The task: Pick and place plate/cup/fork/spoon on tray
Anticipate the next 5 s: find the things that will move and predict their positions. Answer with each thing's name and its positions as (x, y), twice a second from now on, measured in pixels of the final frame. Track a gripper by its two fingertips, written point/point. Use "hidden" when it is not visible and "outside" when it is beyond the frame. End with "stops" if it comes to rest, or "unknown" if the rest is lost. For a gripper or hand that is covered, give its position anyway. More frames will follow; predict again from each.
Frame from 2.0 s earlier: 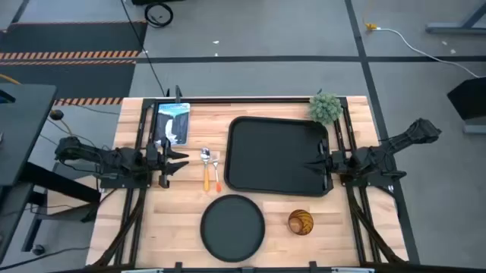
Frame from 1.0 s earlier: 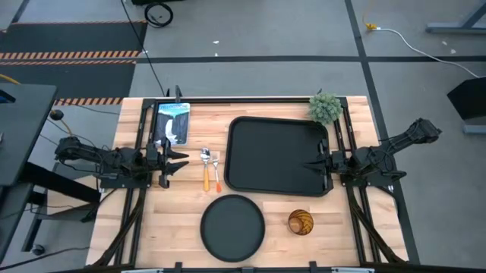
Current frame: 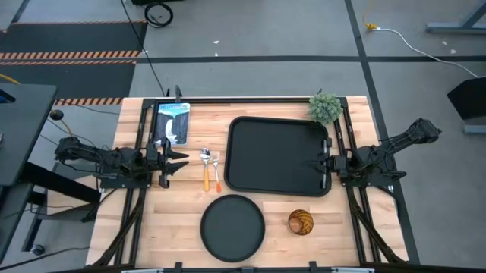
amber glass cup: (301, 222) (301, 222) (301, 222) (301, 222) (301, 222) (301, 222) (301, 221) (301, 221) (303, 216) (303, 187) (307, 144)
right gripper: (305, 161)/(305, 164) (299, 168)/(300, 174) (293, 175)/(296, 184) (287, 183)/(291, 194) (291, 202)/(302, 207) (294, 215)/(309, 216) (294, 219)/(310, 220) (294, 223)/(311, 223) (298, 221)/(314, 221) (296, 189)/(313, 190) (300, 143)/(317, 146)

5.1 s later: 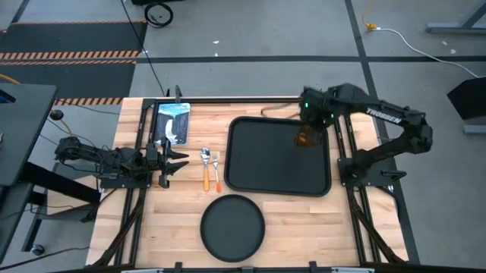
amber glass cup: (308, 135) (313, 131) (316, 129) stops
right gripper: (301, 133)/(317, 136) (306, 128)/(321, 134) (309, 125)/(323, 132) (308, 124)/(324, 131) (298, 129)/(314, 136) (276, 149)/(286, 154) (260, 195)/(269, 199) (257, 218)/(266, 222) (256, 223)/(266, 228) (257, 227)/(264, 230) (260, 226)/(263, 228)

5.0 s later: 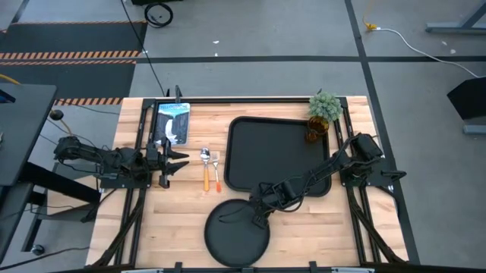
round black plate: (237, 233) (250, 216) (264, 199) (277, 183) (289, 170) (296, 164) stops
right gripper: (260, 226)/(263, 228) (267, 205)/(271, 206) (275, 183)/(278, 184) (283, 164)/(287, 165) (292, 153)/(295, 153) (296, 147)/(302, 147) (286, 155)/(296, 155) (268, 171)/(277, 173) (272, 183)/(282, 183) stops

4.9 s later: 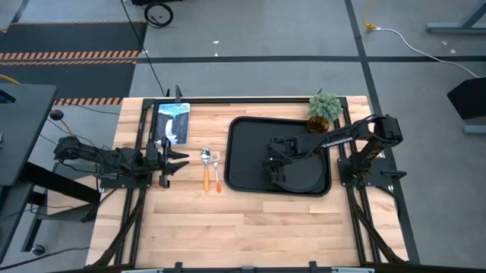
left gripper: (189, 155)/(189, 162) (189, 155)/(189, 162) (189, 155)/(189, 162) (189, 155)/(189, 162) (188, 154)/(188, 160) (188, 153)/(188, 159) (191, 156)/(191, 162) (197, 163)/(196, 168) (204, 168)/(203, 174) (212, 171)/(210, 179) (217, 175)/(211, 180)
right gripper: (273, 183)/(283, 182) (272, 184)/(281, 184) (268, 184)/(277, 184) (264, 182)/(272, 184) (257, 181)/(262, 185) (249, 180)/(251, 186) (253, 180)/(253, 187) (256, 178)/(254, 186) (255, 176)/(253, 184) stops

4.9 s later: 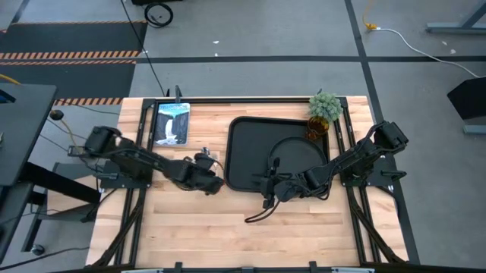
fork with orange handle: (216, 174) (216, 174) hidden hidden hidden hidden (232, 160) (241, 165) (249, 167) (253, 164) (260, 166)
left gripper: (216, 174)/(211, 180) (219, 175)/(211, 179) (220, 177)/(211, 178) (220, 177)/(211, 178) (217, 177)/(212, 178) (216, 175)/(213, 175) (226, 167)/(223, 167) (241, 168)/(238, 168) (249, 170)/(246, 169) (252, 168)/(249, 167) (259, 170)/(256, 169)
right gripper: (252, 174)/(251, 182) (252, 174)/(251, 182) (251, 176)/(250, 184) (251, 177)/(250, 185) (251, 177)/(250, 185) (251, 177)/(250, 185) (258, 168)/(254, 174) (272, 157)/(267, 162) (280, 157)/(274, 162) (281, 162)/(276, 167) (282, 165)/(276, 170)

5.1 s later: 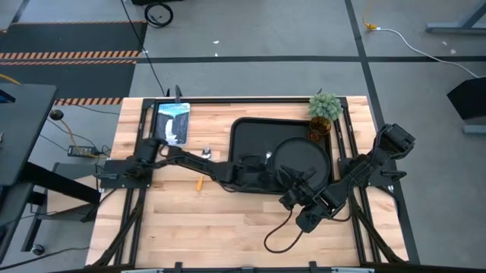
left gripper: (261, 171)/(258, 171) (259, 171)/(256, 171) (258, 172)/(255, 171) (258, 172)/(255, 171) (259, 171)/(256, 170) (260, 171)/(257, 170) (261, 171)/(257, 170) (264, 171)/(258, 171) (266, 171)/(257, 171) (264, 173)/(255, 172) (254, 180)/(247, 179)
right gripper: (282, 165)/(276, 170) (283, 167)/(277, 171) (282, 171)/(276, 175) (282, 171)/(276, 175) (282, 171)/(276, 175) (281, 173)/(277, 177) (282, 173)/(277, 177) (282, 173)/(278, 177) (280, 178)/(277, 182) (279, 179)/(276, 183) (278, 184)/(276, 187)

